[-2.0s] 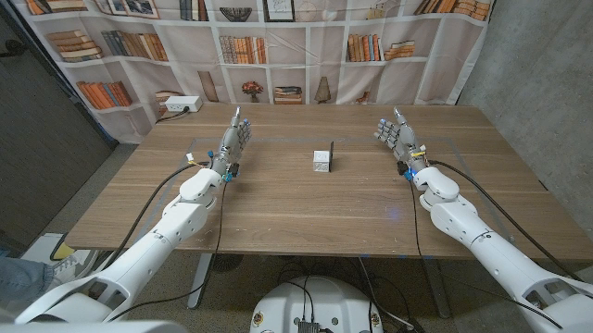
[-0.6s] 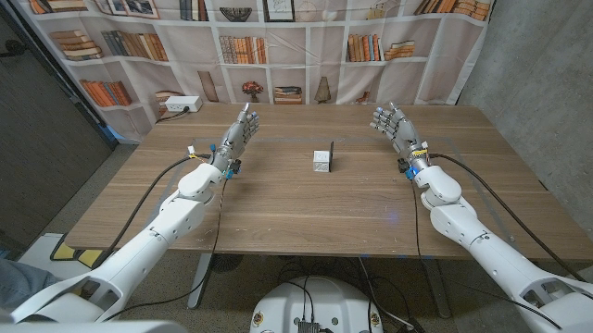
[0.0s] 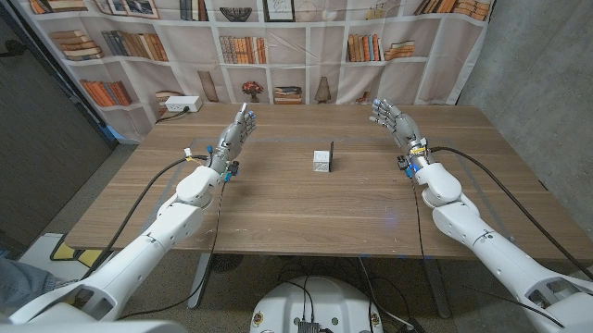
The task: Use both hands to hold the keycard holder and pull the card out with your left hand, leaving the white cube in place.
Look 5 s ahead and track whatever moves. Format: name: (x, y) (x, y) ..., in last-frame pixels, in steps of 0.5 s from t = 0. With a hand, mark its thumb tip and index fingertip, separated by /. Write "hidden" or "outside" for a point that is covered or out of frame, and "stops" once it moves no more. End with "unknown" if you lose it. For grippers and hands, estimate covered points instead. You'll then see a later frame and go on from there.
left robot hand: (246, 104)/(252, 113) (242, 104)/(249, 113) (241, 104)/(247, 112) (238, 105)/(246, 113) (235, 106)/(244, 115) (232, 108)/(241, 116) (228, 110)/(236, 117) (226, 112)/(233, 120) stops
right robot hand: (384, 100)/(375, 102) (373, 102)/(374, 97) (367, 105)/(369, 93) (360, 109)/(362, 91) (352, 110)/(354, 92) (345, 113)/(344, 94) (339, 117)/(334, 99) (336, 120)/(330, 102) (336, 123)/(328, 105) (336, 126)/(325, 110) (336, 131)/(324, 117)

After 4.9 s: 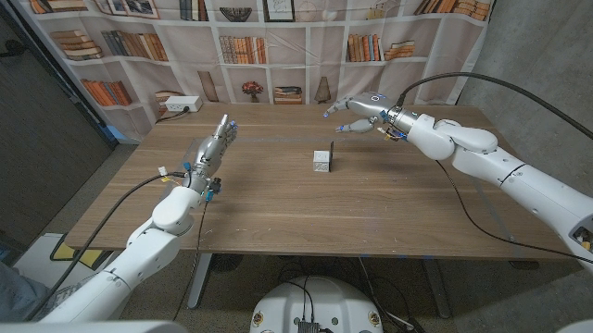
left robot hand: (226, 115)/(233, 122) (233, 117)/(238, 125) (239, 117)/(244, 126) (243, 116)/(246, 125) (246, 115)/(248, 124) (249, 114)/(252, 124) (253, 114)/(255, 124) (254, 114)/(256, 125) stops
right robot hand: (336, 130)/(324, 116) (336, 135)/(324, 122) (335, 136)/(322, 125) (335, 136)/(322, 127) (335, 139)/(323, 130) (338, 142)/(326, 135) (341, 145)/(329, 140) (340, 148)/(329, 144) (339, 151)/(328, 147) (336, 154)/(327, 149) (334, 155)/(326, 150)

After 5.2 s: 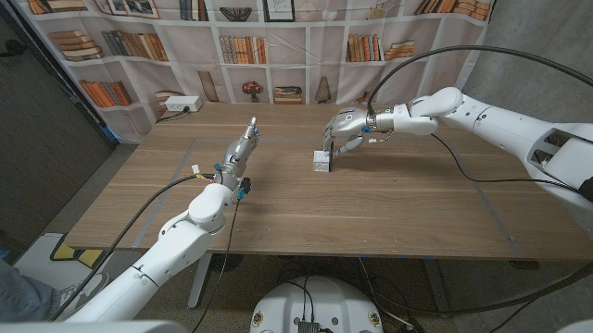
black keycard holder: (331, 156) (331, 156) (331, 156) (332, 156) (333, 155) (335, 152) (337, 144) (336, 133) (333, 121) (329, 117) (324, 113)
left robot hand: (255, 117)/(257, 130) (255, 117)/(258, 130) (256, 117)/(258, 130) (256, 117)/(258, 130) (256, 117)/(259, 130) (257, 115)/(260, 127) (258, 111)/(261, 122) (257, 108)/(260, 118) (255, 105)/(257, 115) (257, 109)/(253, 109) (264, 112)/(258, 108)
right robot hand: (334, 155)/(325, 151) (334, 154)/(326, 151) (334, 154)/(328, 152) (335, 154)/(330, 153) (335, 152)/(331, 152) (336, 149)/(332, 148) (337, 141)/(335, 139) (337, 130)/(336, 127) (335, 118)/(335, 115) (332, 113)/(333, 109) (328, 109)/(330, 105)

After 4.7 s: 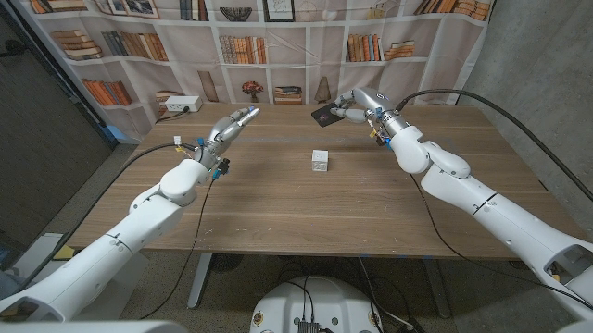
black keycard holder: (327, 115) (321, 113) (316, 111) (311, 112) (306, 115) (305, 117) (307, 121) stops
pink keycard: (327, 115) (321, 113) (316, 111) (311, 112) (306, 115) (305, 117) (307, 121) stops
left robot hand: (258, 110)/(251, 107) (267, 113)/(262, 109) (276, 116)/(272, 111) (284, 117)/(282, 114) (292, 119)/(290, 116) (299, 120)/(295, 118) (301, 118)/(297, 119) (302, 122)/(297, 120) stops
right robot hand: (331, 111)/(333, 106) (327, 108)/(329, 105) (323, 107)/(325, 104) (319, 108)/(321, 106) (314, 110)/(317, 108) (314, 113)/(316, 111) (314, 117)/(317, 114) stops

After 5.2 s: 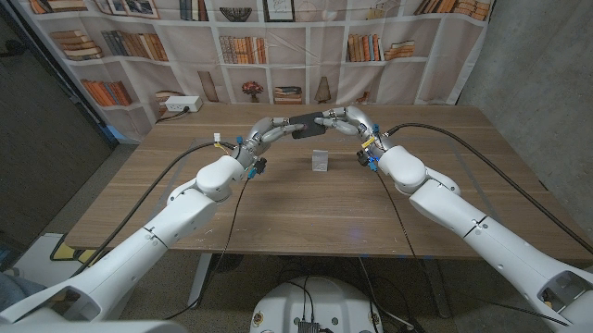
right robot hand: (315, 120)/(318, 117) (314, 120)/(317, 117) (314, 122)/(317, 118) (315, 119)/(318, 116) (317, 113)/(319, 110) (320, 109)/(319, 108) (321, 107)/(319, 105) (319, 110)/(318, 109) (316, 115)/(317, 115) (315, 120)/(318, 118) (314, 123)/(319, 119)

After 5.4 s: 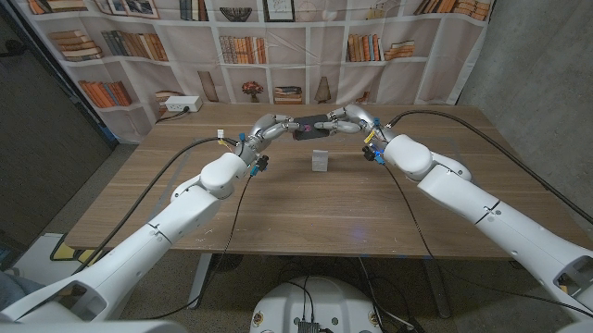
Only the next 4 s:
black keycard holder: (311, 127) (312, 126) (313, 125) (313, 125) (312, 125) (316, 121) (321, 117) stops
pink keycard: (311, 127) (312, 126) (313, 125) (313, 125) (312, 125) (314, 121) (318, 117) stops
left robot hand: (300, 126)/(299, 122) (302, 125)/(300, 122) (304, 125)/(301, 121) (306, 124)/(302, 121) (309, 120)/(304, 123) (311, 120)/(305, 123) (307, 120)/(307, 124) stops
right robot hand: (314, 125)/(321, 120) (315, 124)/(322, 120) (317, 123)/(322, 119) (318, 122)/(323, 118) (317, 122)/(323, 118) (321, 118)/(326, 115) (325, 115)/(330, 112) (328, 115)/(333, 112) (330, 115)/(335, 112)

